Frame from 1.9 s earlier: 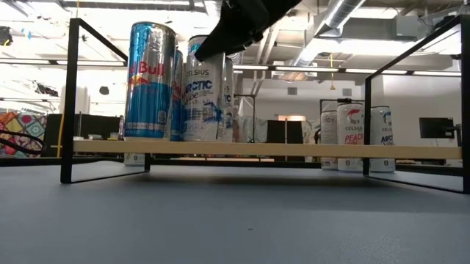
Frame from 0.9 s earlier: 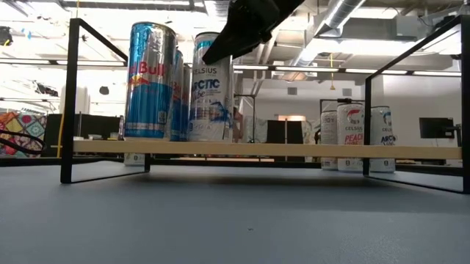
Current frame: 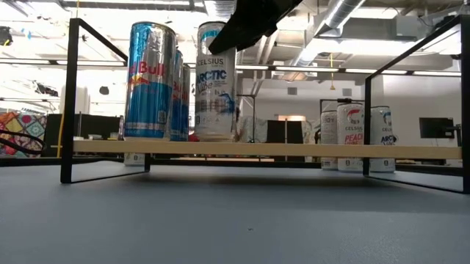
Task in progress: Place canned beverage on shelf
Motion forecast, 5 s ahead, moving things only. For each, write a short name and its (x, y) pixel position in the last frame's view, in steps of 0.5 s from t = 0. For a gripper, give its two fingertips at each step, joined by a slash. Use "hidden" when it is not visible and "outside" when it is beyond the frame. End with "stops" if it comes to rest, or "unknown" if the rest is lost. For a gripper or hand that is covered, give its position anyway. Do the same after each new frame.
robot's right gripper: (210, 49)/(211, 57) (211, 48)/(210, 57) (211, 49)/(209, 58) (208, 58)/(207, 65) (208, 59)/(208, 67) (216, 65)/(214, 73) (265, 98)/(257, 104) (294, 82)/(282, 87) (339, 62)/(354, 58) (366, 88)/(387, 80) (362, 108)/(384, 103)

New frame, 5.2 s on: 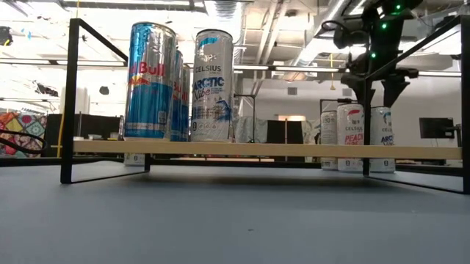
white Celsius Arctic Vibe can: (381, 139) (380, 137) (379, 134) (352, 73) (324, 25) (301, 33) (296, 50) (304, 69) (297, 76) (288, 74) (287, 77)
robot's right gripper: (362, 115)/(384, 111) (369, 117)/(382, 115) (367, 110)/(381, 108) (365, 61)/(379, 60) outside/(334, 0) outside/(321, 13) (291, 15)/(306, 24) (292, 28)/(309, 34) (288, 37)/(309, 42) (281, 32)/(300, 40) (272, 28)/(296, 39)

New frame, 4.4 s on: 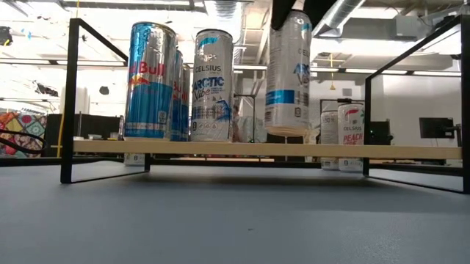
white Celsius Arctic Vibe can: (289, 73) (287, 76) (286, 80) (285, 82) stops
robot's right gripper: (280, 32)/(300, 40) (272, 28)/(296, 39) outside/(289, 14) outside (293, 14)/(266, 23) (293, 16)/(264, 27) (298, 34)/(267, 42) (290, 32)/(265, 42) (293, 38)/(266, 45) (302, 38)/(268, 47) (297, 58)/(271, 65)

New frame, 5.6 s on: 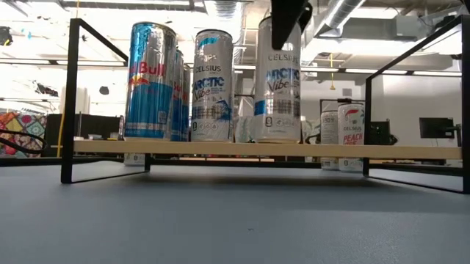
white Celsius Arctic Vibe can: (278, 79) (254, 58) (230, 36) (226, 32) (255, 54) (247, 58) (224, 59) (214, 68) (208, 69) (198, 69) (198, 69)
robot's right gripper: (278, 49)/(283, 62) (272, 36)/(278, 54) outside/(258, 18) outside/(231, 1) (248, 5)/(246, 29) (251, 7)/(252, 26) (229, 21)/(235, 38) (213, 39)/(221, 54) (216, 40)/(224, 56) (223, 44)/(233, 61) outside

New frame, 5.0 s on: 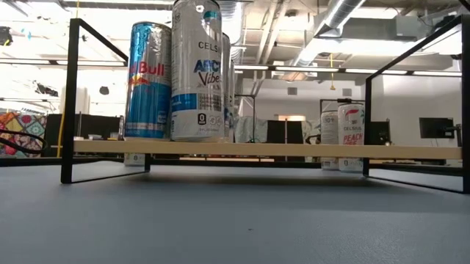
robot's right gripper: outside outside outside outside/(176, 14) (204, 16)/(183, 30) (199, 27)/(190, 39) (193, 23)/(195, 38) (189, 21)/(201, 37) (191, 18)/(206, 34) (196, 25)/(215, 38) (196, 26)/(216, 39)

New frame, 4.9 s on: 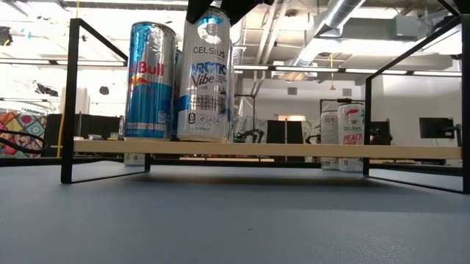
white Celsius Arctic Vibe can: (205, 73) (208, 75) (195, 70) (198, 70) (218, 76) (213, 74) (211, 72) (209, 71) (217, 73) stops
robot's right gripper: (194, 25)/(215, 38) (197, 25)/(215, 38) (185, 17)/(205, 35) (193, 24)/(214, 41) (207, 32)/(227, 42) (196, 21)/(217, 35) (195, 21)/(216, 36) (188, 16)/(216, 35) (222, 17)/(243, 32) (260, 35)/(275, 37) (257, 78)/(272, 71)

